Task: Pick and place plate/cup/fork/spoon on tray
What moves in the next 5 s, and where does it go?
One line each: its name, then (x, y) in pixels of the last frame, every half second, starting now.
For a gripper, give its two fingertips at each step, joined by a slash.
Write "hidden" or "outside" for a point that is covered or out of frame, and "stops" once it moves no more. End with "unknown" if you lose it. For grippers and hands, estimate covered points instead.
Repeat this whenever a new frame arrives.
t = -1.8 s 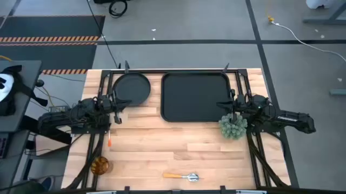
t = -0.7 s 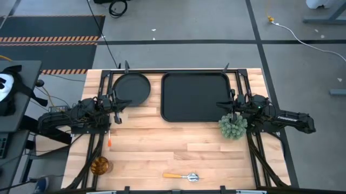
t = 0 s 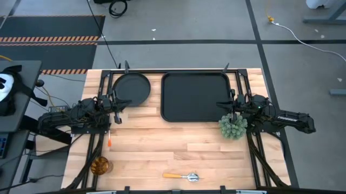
robot's right gripper: (216, 104)/(216, 103) (216, 104)/(216, 103) (216, 104)/(216, 103) (216, 104)/(216, 103) (216, 104)/(216, 103) (217, 102)/(217, 101) (217, 103)/(217, 103) (220, 111)/(219, 111) (216, 109)/(216, 109) (210, 116)/(210, 116) (206, 119)/(206, 118)

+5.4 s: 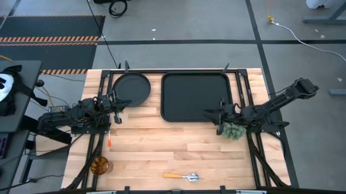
black rectangular tray: (196, 97) (196, 97) (196, 97) (196, 97) (196, 97) (193, 100) (188, 106) (182, 113) (177, 119) (172, 124) (171, 127)
robot's right gripper: (202, 114)/(203, 109) (192, 104)/(196, 94) (187, 102)/(190, 94) (188, 123)/(189, 115) (193, 123)/(194, 116) (192, 120)/(192, 118) (180, 123)/(180, 121) (174, 135)/(175, 134) (165, 154)/(165, 152) (163, 155)/(163, 152) (166, 157)/(165, 152)

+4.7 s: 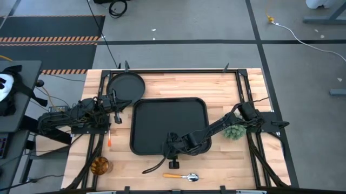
robot's right gripper: (164, 156)/(164, 152) (170, 155)/(170, 149) (182, 138)/(182, 128) (200, 125)/(202, 116) (201, 126)/(203, 117) (200, 123)/(202, 114) (199, 119)/(202, 111) (203, 125)/(206, 113) (214, 126)/(214, 113) (224, 130)/(222, 117) (227, 135)/(227, 122)

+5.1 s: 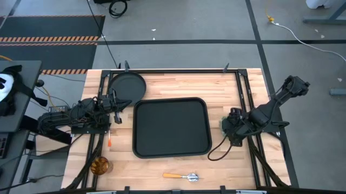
green potted succulent: (233, 127) (233, 127) (233, 127) (233, 126) (232, 126) (230, 124) (219, 120) (211, 115) (204, 110) (201, 110) (200, 108)
robot's right gripper: (227, 136)/(228, 123) (230, 138)/(232, 125) (233, 128)/(237, 116) (237, 132)/(240, 120) (237, 128)/(238, 124) (235, 125)/(235, 123) (225, 120)/(226, 118) (206, 112)/(206, 111) (207, 108)/(207, 106) (207, 110)/(207, 108) (204, 105)/(204, 103)

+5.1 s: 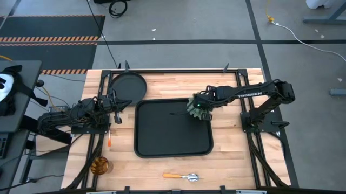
robot's left gripper: (132, 101)/(132, 101) (132, 101)/(132, 101) (132, 101)/(132, 101) (132, 101)/(132, 101) (132, 101)/(132, 101) (132, 101)/(132, 101) (132, 101)/(132, 101) (132, 101)/(132, 101) (131, 102)/(131, 102) (143, 109)/(143, 109) (128, 103)/(132, 110)
robot's right gripper: (204, 105)/(204, 103) (203, 104)/(204, 100) (202, 106)/(204, 101) (209, 114)/(209, 109) (207, 141)/(206, 136) (200, 158)/(199, 152) (191, 164)/(188, 159) (180, 147)/(179, 142) (177, 142)/(176, 137) (176, 131)/(175, 125) (177, 130)/(176, 125)

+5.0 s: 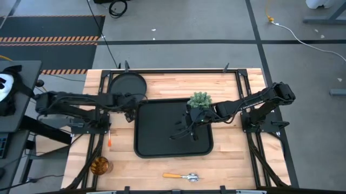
round black plate: (128, 89) (128, 89) (128, 85) (129, 81) (155, 101) (170, 125) (173, 127) stops
robot's left gripper: (128, 103)/(132, 110) (128, 98)/(134, 106) (131, 102)/(133, 105) (129, 96)/(130, 97) (157, 120)/(157, 120) (166, 146)/(166, 146) (169, 146)/(169, 146) (172, 143)/(171, 145) (175, 145)/(174, 148) (172, 161)/(172, 164) (161, 180)/(160, 183)
robot's right gripper: (177, 130)/(176, 125) (177, 130)/(176, 125) (179, 130)/(178, 125) (179, 131)/(178, 126) (185, 129)/(184, 124) (195, 147)/(194, 141) (202, 162)/(200, 156) (203, 163)/(201, 157) (203, 163)/(201, 158) (199, 169)/(197, 163) outside/(183, 192)

